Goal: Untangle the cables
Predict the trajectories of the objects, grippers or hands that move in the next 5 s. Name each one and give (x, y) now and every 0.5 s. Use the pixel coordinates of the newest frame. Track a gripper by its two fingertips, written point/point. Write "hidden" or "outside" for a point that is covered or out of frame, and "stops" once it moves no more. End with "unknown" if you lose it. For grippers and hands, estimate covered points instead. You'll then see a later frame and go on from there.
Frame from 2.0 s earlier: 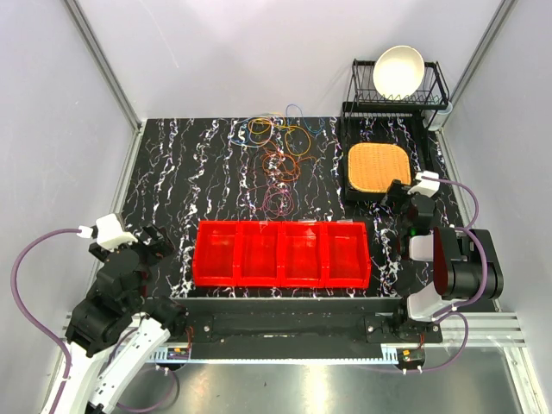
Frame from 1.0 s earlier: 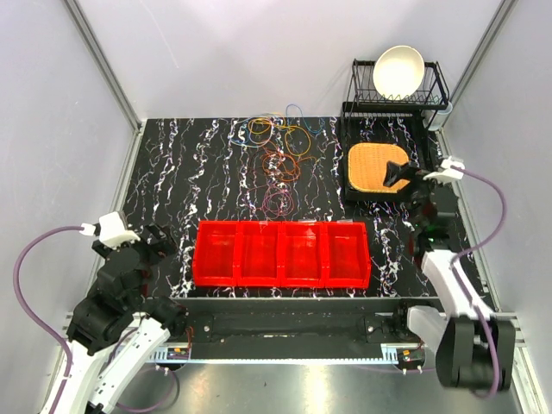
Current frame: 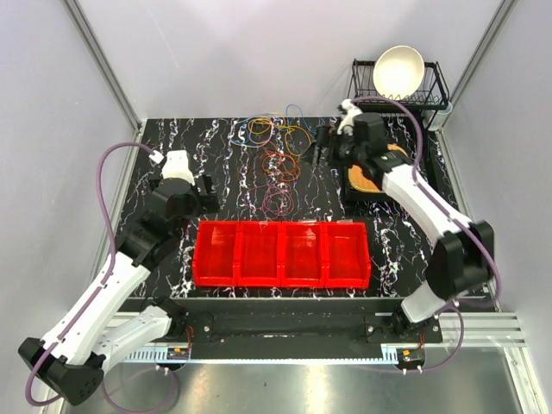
thin brown cable: (278, 164) (278, 164) (278, 164) (277, 166) (269, 146) (249, 87) (261, 114) (290, 80) (382, 120) (366, 133) (366, 140)
robot's left gripper: (180, 193)/(213, 190) (166, 201)/(199, 194) (163, 203)/(197, 196) (162, 204)/(196, 197) (164, 204)/(197, 198) (163, 205)/(196, 198) (164, 205)/(198, 199) stops
robot's right gripper: (302, 158)/(324, 159) (259, 172)/(278, 165) (257, 174)/(275, 166) (260, 180)/(263, 179) (254, 155)/(254, 155) (265, 35)/(265, 35) (257, 97)/(257, 97) (304, 52)/(304, 52) (398, 68)/(398, 68) (380, 106)/(380, 106) (379, 121)/(379, 121)

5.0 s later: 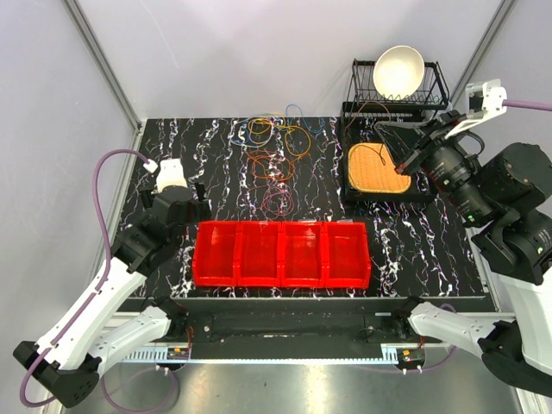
thin brown cable: (366, 140) (385, 141) (368, 158) (365, 154) (371, 129) (371, 130) (371, 167) (364, 198) (356, 223) (351, 236) (349, 244)
robot's right gripper: (379, 121)/(379, 121) (416, 103)/(416, 103) (383, 130)/(383, 130) (373, 124)/(373, 124) (393, 92)/(393, 92) (391, 96)/(391, 96) (393, 136)/(393, 136) (379, 165)/(379, 165) (368, 200)/(368, 200) (362, 221)/(362, 221) (352, 234)/(352, 234)

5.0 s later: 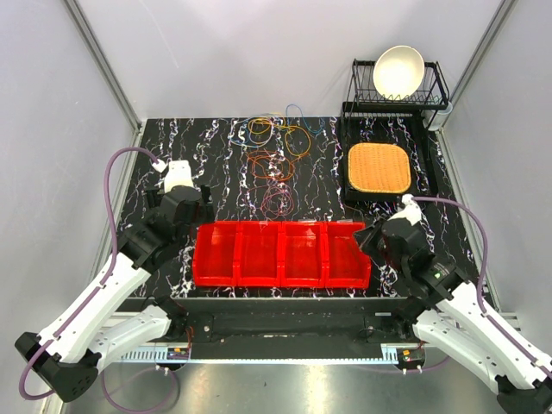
thin brown cable: (348, 243) (350, 251) (352, 259) (353, 269) (353, 290) (355, 282) (355, 291) (348, 269) (348, 253) (347, 249) (346, 257)
robot's right gripper: (355, 234)/(355, 234) (357, 219)/(357, 219) (361, 239)/(361, 239) (364, 260)/(364, 260) (358, 275)/(358, 275) (362, 273)/(362, 273) (361, 285)/(361, 285) (345, 260)/(345, 260) (347, 235)/(347, 235) (343, 225)/(343, 225) (345, 251)/(345, 251)

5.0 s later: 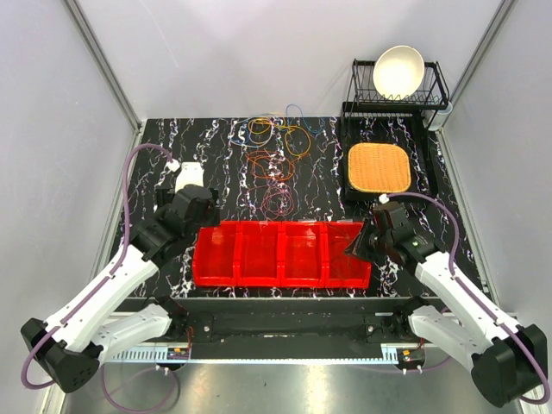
robot's right gripper: (345, 253)/(345, 253) (347, 263)/(347, 263) (340, 253)/(346, 255) (341, 243)/(358, 250) (335, 237)/(348, 242) (341, 245)/(341, 245) (345, 254)/(345, 254) (349, 253)/(349, 253) (344, 232)/(357, 237) (325, 196)/(340, 202) (294, 173)/(308, 179)

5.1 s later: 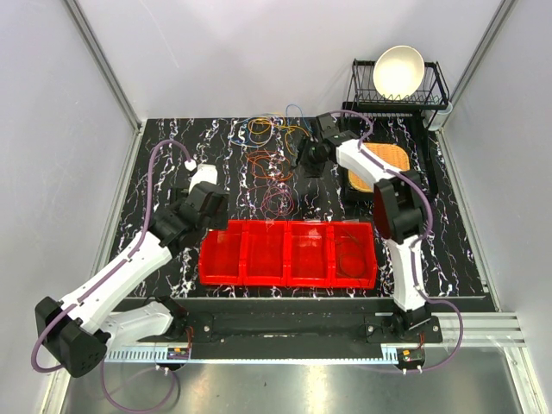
orange cable: (272, 166) (272, 166) (268, 166) (283, 137) (299, 143) (302, 151) (304, 154) (304, 155) (305, 157) (307, 159) (308, 163)
robot's left gripper: (185, 213)/(217, 215) (185, 213)/(217, 215) (184, 213)/(217, 215) (183, 212)/(215, 214) (182, 212)/(215, 213) (222, 209)/(250, 209) (278, 219)/(306, 225) (292, 219)/(316, 226) (309, 222)/(313, 223) (310, 215)/(310, 215) (306, 162)/(306, 162)
robot's right gripper: (290, 171)/(303, 176) (287, 166)/(297, 171) (287, 168)/(287, 168) (287, 65)/(287, 65) (304, 81)/(304, 81) (313, 89)/(313, 89) (311, 100)/(311, 100) (312, 102)/(312, 102) (313, 103)/(313, 103) (320, 108)/(320, 108) (326, 106)/(326, 106)

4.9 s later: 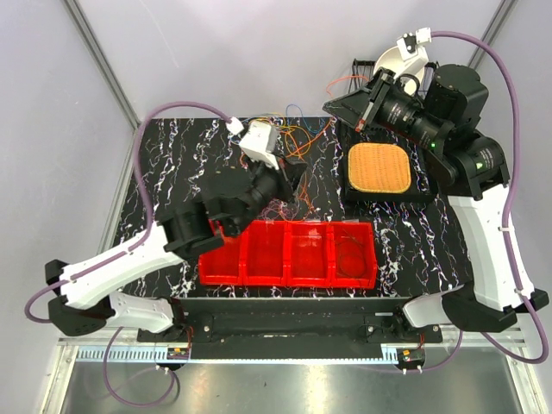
orange cable: (307, 160) (312, 177) (327, 194) (316, 188) (313, 200) (316, 224) (318, 241) (318, 248) (311, 252) (307, 255) (304, 256)
robot's left gripper: (307, 164)/(307, 164) (320, 178)/(320, 178) (341, 183)/(341, 183) (321, 188)/(321, 188) (313, 201)/(313, 201) (323, 227)/(323, 227) (318, 243)/(321, 244) (302, 242)/(320, 247) (266, 230)/(286, 233) (190, 230)/(213, 228) (173, 238)/(200, 235)
robot's right gripper: (326, 105)/(326, 105) (328, 114)/(328, 114) (326, 140)/(326, 140) (326, 146)/(326, 146) (323, 155)/(323, 155) (326, 179)/(326, 179) (341, 207)/(341, 207) (349, 218)/(349, 218) (335, 234)/(335, 234) (311, 242)/(311, 242) (302, 258)/(302, 258)

